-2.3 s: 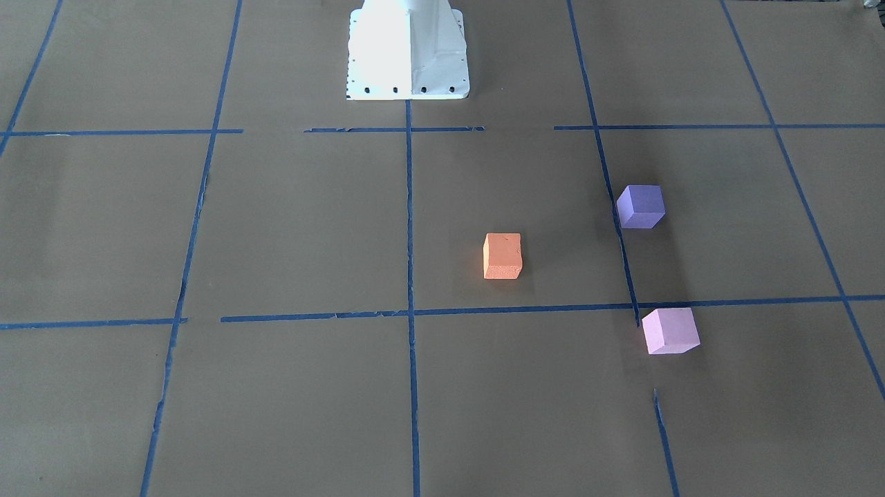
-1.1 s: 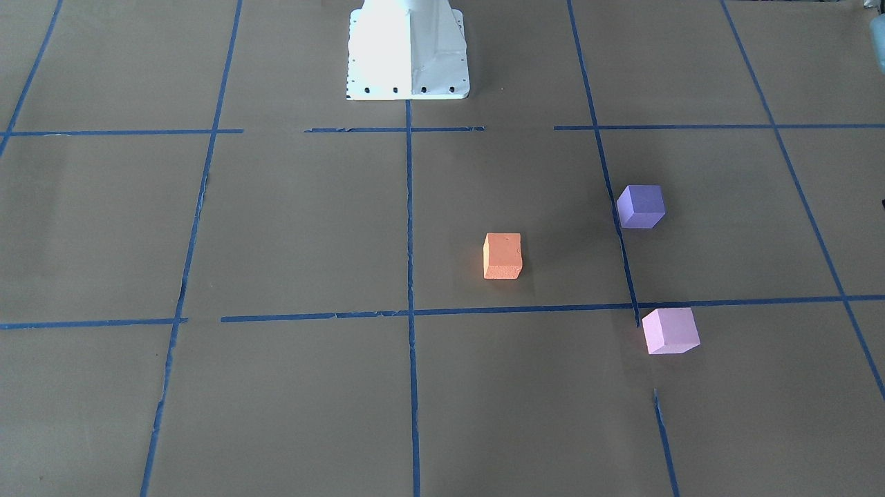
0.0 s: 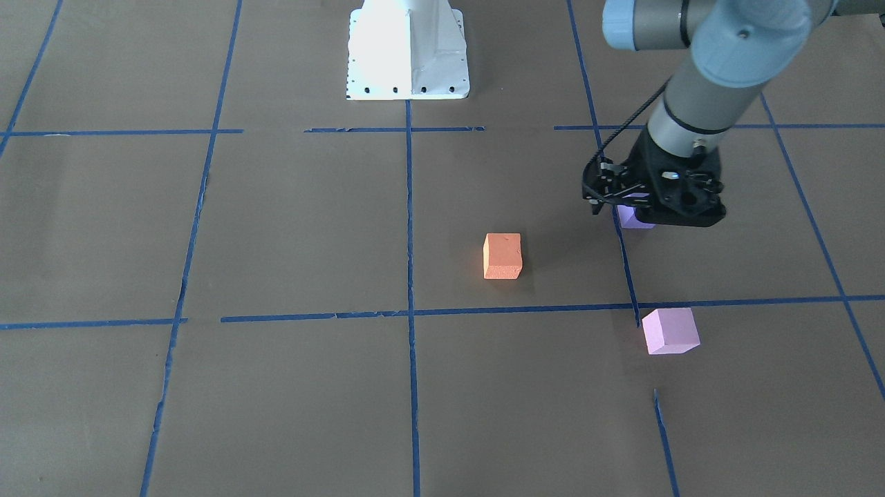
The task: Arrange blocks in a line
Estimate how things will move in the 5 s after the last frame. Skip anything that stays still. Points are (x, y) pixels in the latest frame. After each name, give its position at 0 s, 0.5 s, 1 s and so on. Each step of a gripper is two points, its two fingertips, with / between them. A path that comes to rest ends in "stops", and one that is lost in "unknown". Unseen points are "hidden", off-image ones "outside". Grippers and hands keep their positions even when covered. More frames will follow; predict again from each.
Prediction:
orange block: (502, 255) (502, 255) (502, 255) (502, 255) (502, 255) (505, 250) (510, 242) (560, 241) (616, 243) (631, 250) (647, 258)
black robot gripper: (629, 221)/(682, 221) (580, 230)/(630, 230) (531, 238)/(579, 238) (494, 247)/(538, 247) (488, 254)/(526, 254) (488, 251)/(525, 251) (491, 242)/(531, 242) (540, 241)/(581, 241) (596, 243)/(637, 243) (611, 251)/(652, 250) (627, 258)/(667, 258)

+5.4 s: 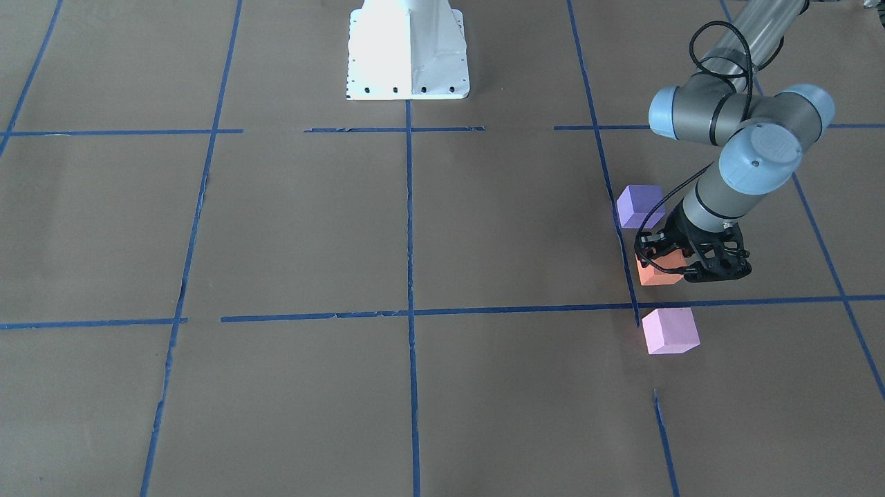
black robot gripper: (640, 265)/(679, 264) (657, 268)/(700, 268) (700, 266)/(747, 266) (761, 257)/(810, 257) outside outside outside outside outside outside outside

